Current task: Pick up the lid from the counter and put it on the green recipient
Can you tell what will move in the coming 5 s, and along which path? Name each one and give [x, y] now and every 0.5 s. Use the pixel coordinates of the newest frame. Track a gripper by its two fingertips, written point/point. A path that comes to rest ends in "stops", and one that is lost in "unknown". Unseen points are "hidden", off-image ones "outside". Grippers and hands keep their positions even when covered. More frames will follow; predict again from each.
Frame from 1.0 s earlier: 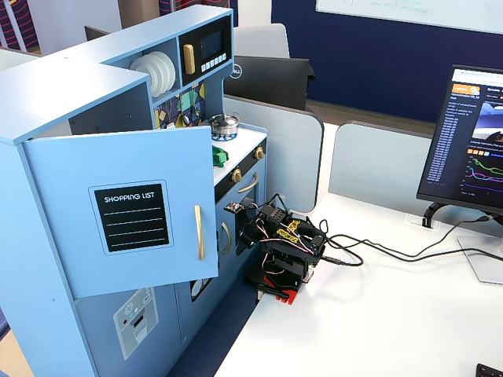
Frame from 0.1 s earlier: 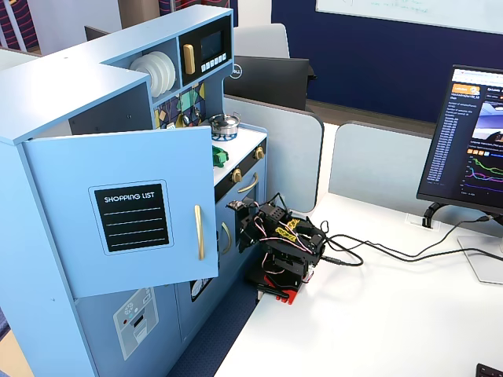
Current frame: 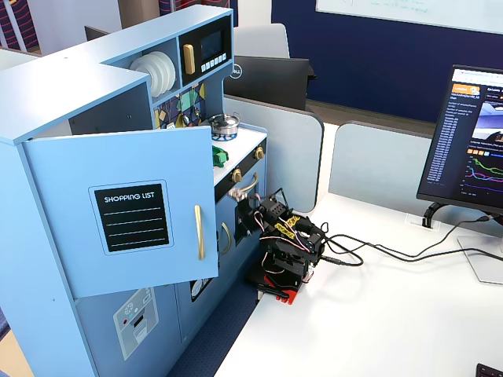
green toy pan: [206, 152] [206, 152] [206, 152] [206, 152] [206, 152] [205, 151] [197, 144] [185, 134] [175, 130] [172, 135] hidden
black robot gripper: [236, 242]/[238, 240] [222, 173]/[224, 171] [214, 160]/[215, 158] [206, 161]/[210, 156] [200, 160]/[210, 152] [200, 159]/[209, 152] [198, 152]/[205, 147] [193, 139]/[199, 135] [186, 134]/[192, 130] [183, 138]/[189, 134] [183, 147]/[189, 143]

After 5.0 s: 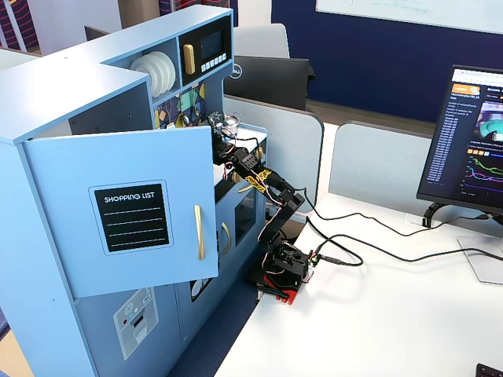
black robot gripper: [183, 147]/[189, 143] [182, 152]/[190, 145] [182, 156]/[192, 148] [182, 147]/[192, 138] [191, 146]/[199, 139] [211, 179]/[215, 176] [227, 218]/[230, 216] [242, 257]/[244, 255] [239, 255]/[241, 254] stops

